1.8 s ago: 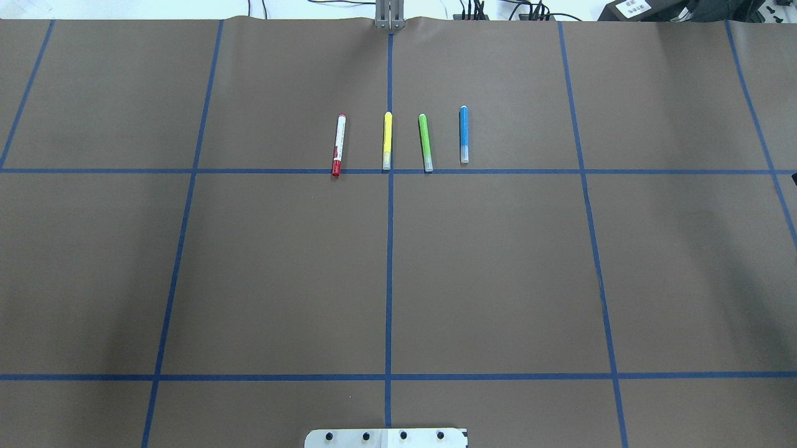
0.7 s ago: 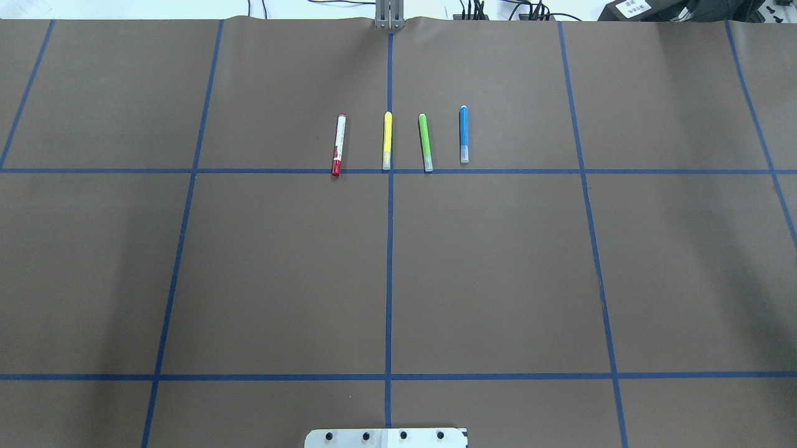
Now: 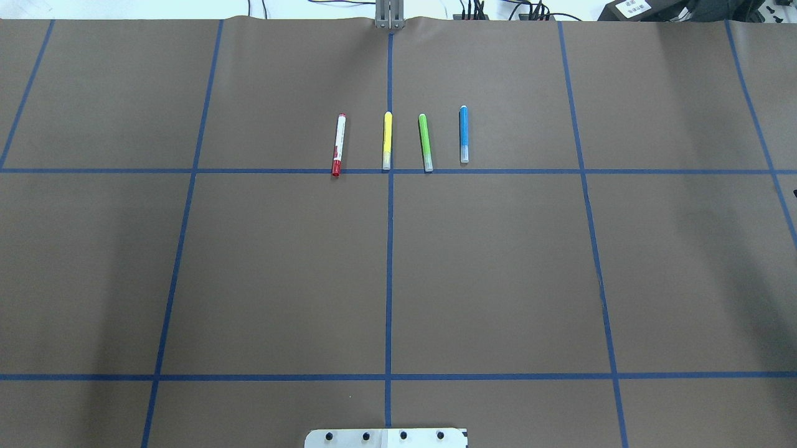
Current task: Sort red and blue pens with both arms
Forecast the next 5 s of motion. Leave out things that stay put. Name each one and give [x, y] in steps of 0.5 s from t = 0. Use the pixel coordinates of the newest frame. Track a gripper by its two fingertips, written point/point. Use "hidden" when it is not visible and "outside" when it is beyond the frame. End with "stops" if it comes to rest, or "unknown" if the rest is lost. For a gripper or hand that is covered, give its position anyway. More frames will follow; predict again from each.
robot's left gripper: outside outside outside/[21, 172] [108, 151]/[150, 157] [217, 137]/[259, 143] [289, 131]/[324, 137] [313, 121]/[342, 128] [324, 119]/[349, 125] [330, 125]/[350, 129] [334, 131]/[354, 135] [334, 133]/[352, 137]
robot's right gripper: outside [770, 204]/outside [762, 204]/outside [757, 206]/[793, 193] [756, 204]/[791, 191] [750, 205]/[785, 192] [745, 210]/[780, 196] [742, 214]/[777, 201] stops

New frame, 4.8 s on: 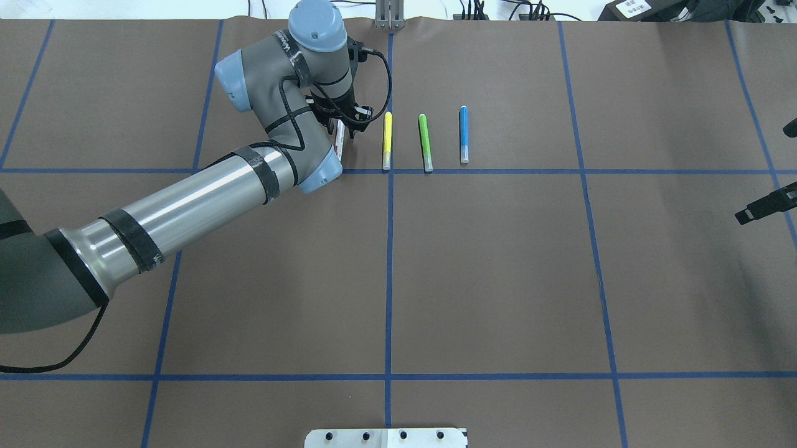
white marker with red cap: [339, 146] [332, 137] [325, 129] [294, 121] [183, 126] [101, 139] hidden hidden hidden hidden hidden
robot's left gripper: [334, 132]/[354, 136] [335, 134]/[350, 136] [343, 120]/[349, 121] [302, 102]/[309, 102] [184, 112]/[192, 111] [67, 138]/[75, 137] outside outside outside outside outside
robot's right gripper: [741, 219]/[775, 205] [741, 220]/[776, 207] [741, 219]/[775, 206] [738, 215]/[773, 202] [736, 208]/[771, 194] [735, 207]/[770, 193] [733, 206]/[769, 192] [731, 203]/[766, 189] [728, 199]/[763, 186] stops

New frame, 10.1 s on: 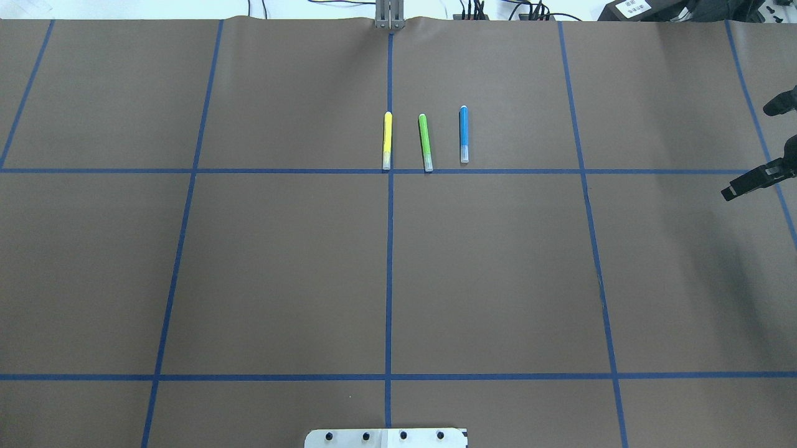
robot's right gripper: [726, 195]/[762, 182] [726, 194]/[762, 182] [724, 193]/[761, 180] [720, 188]/[757, 175] [714, 180]/[751, 169] [642, 151]/[683, 146] [539, 126]/[582, 127] [470, 111]/[511, 114] [457, 115]/[493, 119] [455, 117]/[488, 121] [454, 122]/[481, 124]

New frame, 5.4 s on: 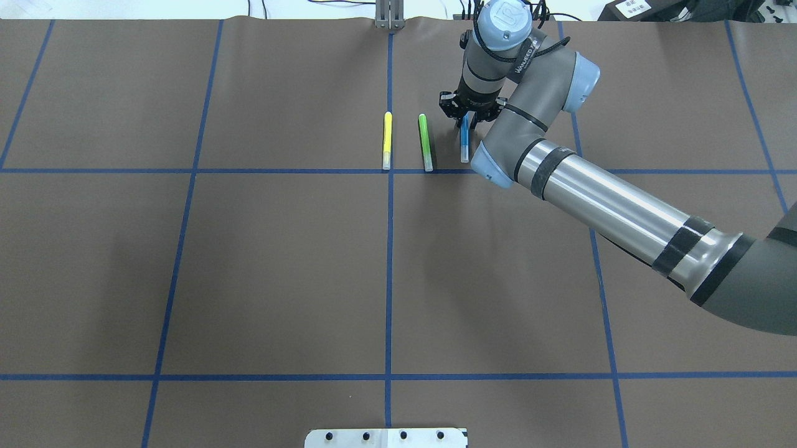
blue pen: [464, 134] [488, 123] [548, 123] [670, 147] [733, 163] hidden hidden hidden hidden hidden hidden
robot's right gripper: [459, 124]/[473, 125] [466, 114]/[473, 115] [541, 106]/[549, 107] [666, 129]/[675, 130] [783, 173]/[792, 174] outside outside outside outside outside outside

